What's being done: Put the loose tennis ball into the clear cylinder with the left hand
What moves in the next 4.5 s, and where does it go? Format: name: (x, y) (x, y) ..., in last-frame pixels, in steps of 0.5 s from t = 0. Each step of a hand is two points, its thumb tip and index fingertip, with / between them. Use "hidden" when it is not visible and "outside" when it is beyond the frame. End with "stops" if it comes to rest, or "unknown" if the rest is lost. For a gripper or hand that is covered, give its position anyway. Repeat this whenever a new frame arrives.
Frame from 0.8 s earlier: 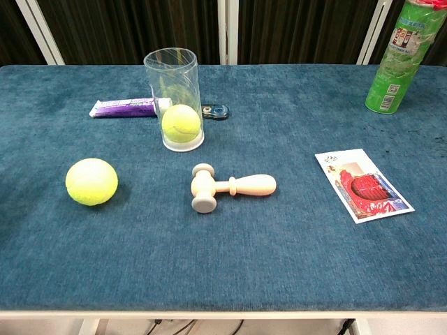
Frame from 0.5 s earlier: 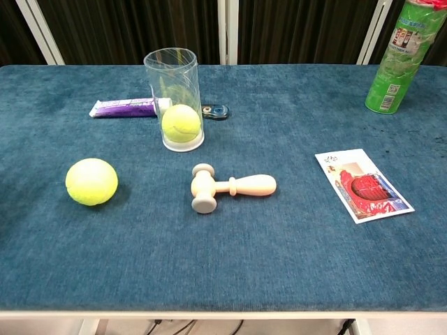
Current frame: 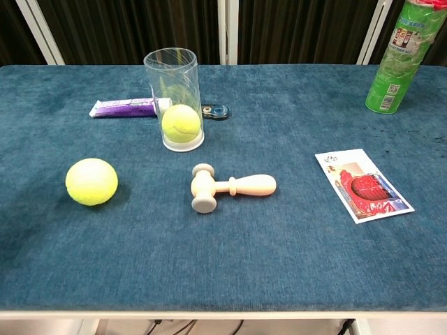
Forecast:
yellow tennis ball: (92, 181) (92, 181) (92, 181) (89, 181) (72, 136) (85, 43) (141, 9) (160, 27) (166, 54) (172, 89)
left robot hand: outside (50, 215)/(95, 127) (74, 214)/(113, 146) (95, 211)/(124, 165) (90, 161)/(102, 130) (108, 64)/(116, 39) (164, 26)/(168, 7) (183, 51)/(186, 20) (178, 47)/(184, 14) (166, 38)/(177, 0)

